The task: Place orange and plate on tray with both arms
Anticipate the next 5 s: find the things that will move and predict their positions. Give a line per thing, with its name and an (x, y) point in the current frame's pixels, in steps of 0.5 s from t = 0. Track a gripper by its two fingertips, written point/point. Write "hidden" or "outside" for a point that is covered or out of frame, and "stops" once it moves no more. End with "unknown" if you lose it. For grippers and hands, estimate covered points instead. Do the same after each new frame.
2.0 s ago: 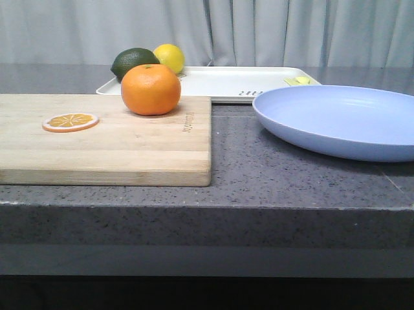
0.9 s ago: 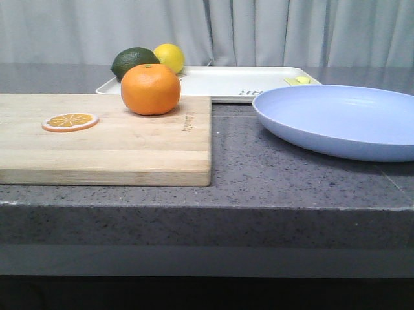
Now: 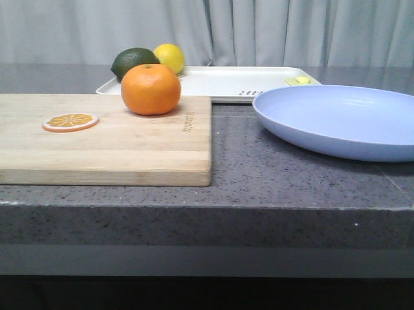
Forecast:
whole orange: (151, 90) (151, 90) (151, 90) (151, 90) (151, 90) (151, 90) (152, 90) (236, 56) (323, 66) (341, 97) (345, 104)
left gripper: outside outside outside outside (123, 55)/(183, 69) (124, 75)/(186, 93) (128, 90)/(185, 108) (210, 57)/(276, 75) (295, 67)/(366, 85) (311, 97)/(380, 117) (311, 103)/(386, 122)

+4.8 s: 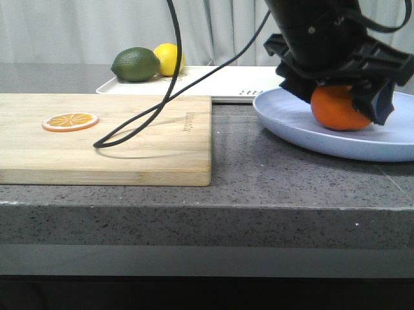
whole orange: (344, 103) (347, 105) (347, 105) (348, 105) (348, 105) (348, 105) (348, 105) (348, 105) (344, 104) (339, 99) (341, 86)
light blue plate: (359, 122) (359, 122) (359, 122) (359, 122) (359, 122) (359, 122) (359, 122) (359, 122) (355, 122) (350, 116) (350, 103)

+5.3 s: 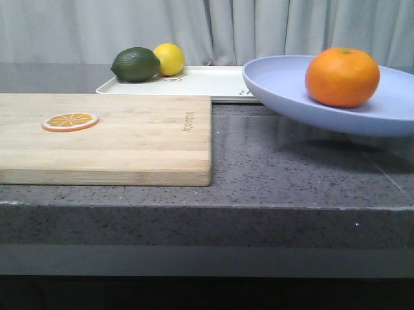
whole orange: (342, 77) (282, 15) (239, 20) (229, 50) (232, 65) (230, 67) stops
light blue plate: (349, 95) (287, 33) (240, 33) (230, 59) (234, 73) (234, 78) stops
right gripper: outside (350, 30)/(358, 43) (303, 38)/(309, 49) (285, 62)/(289, 71) (287, 74)/(293, 82) (284, 71)/(295, 80) (285, 56)/(304, 67) outside outside outside outside

